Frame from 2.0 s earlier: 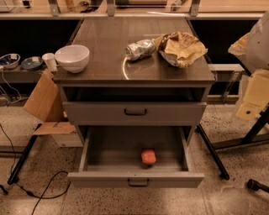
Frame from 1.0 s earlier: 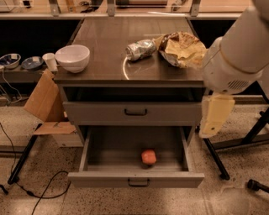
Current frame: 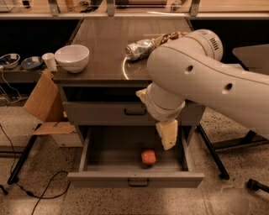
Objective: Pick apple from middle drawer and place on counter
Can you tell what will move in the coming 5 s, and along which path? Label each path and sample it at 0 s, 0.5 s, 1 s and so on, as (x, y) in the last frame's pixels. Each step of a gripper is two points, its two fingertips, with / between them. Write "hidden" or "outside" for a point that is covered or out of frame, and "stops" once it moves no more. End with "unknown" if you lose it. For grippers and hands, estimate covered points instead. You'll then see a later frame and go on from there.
robot gripper with yellow fingers: (136, 93)/(169, 148) (135, 93)/(169, 148) (137, 96)/(175, 147) (147, 102)/(189, 146) (154, 112)/(198, 149) (154, 119)/(201, 151) (152, 124)/(201, 152) (146, 126)/(194, 149) (138, 133)/(184, 150) (133, 138)/(177, 151) (133, 137)/(177, 149)

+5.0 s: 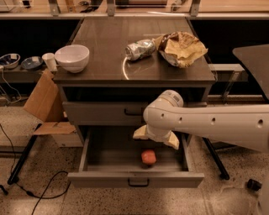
red apple: (148, 157) (148, 157) (148, 157) (148, 157) (148, 157) (148, 157) (148, 157) (151, 156) (158, 156) (166, 152) (174, 144)
robot gripper with yellow fingers: (133, 137)/(177, 149) (133, 138)/(174, 147) (132, 143)/(170, 151) (131, 146)/(168, 156) (130, 149)/(165, 160) (131, 152)/(162, 162) (132, 155)/(159, 164) (140, 157)/(159, 164) (147, 156)/(168, 164) (154, 153)/(176, 161) (161, 147)/(184, 154)

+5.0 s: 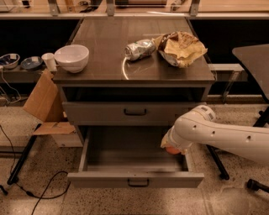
red apple: (174, 144) (185, 135) (193, 128) (192, 127) (190, 126) (187, 125) (180, 123) (179, 106) (170, 90) (156, 75) (142, 60)
robot gripper with yellow fingers: (161, 147)/(184, 154) (171, 138)/(197, 145) (178, 132)/(205, 139) (176, 131)/(195, 137) (173, 129)/(185, 134) (170, 128)/(176, 132) (163, 127)/(170, 130) (161, 109)/(170, 112) (152, 94)/(167, 97) (139, 79)/(161, 83) (126, 64)/(156, 68)

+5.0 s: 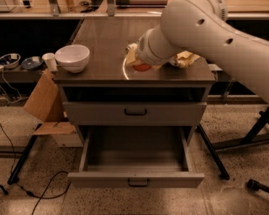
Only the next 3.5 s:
red apple: (142, 60) (135, 62) (131, 63) (131, 63) (130, 63) (127, 62) (123, 62) (125, 61)
robot gripper with yellow fingers: (126, 64)/(156, 68) (121, 64)/(148, 70) (117, 64)/(143, 71) (117, 64)/(142, 71) (116, 64)/(141, 72) (111, 61)/(141, 72) (103, 56)/(146, 73) (102, 55)/(152, 72)

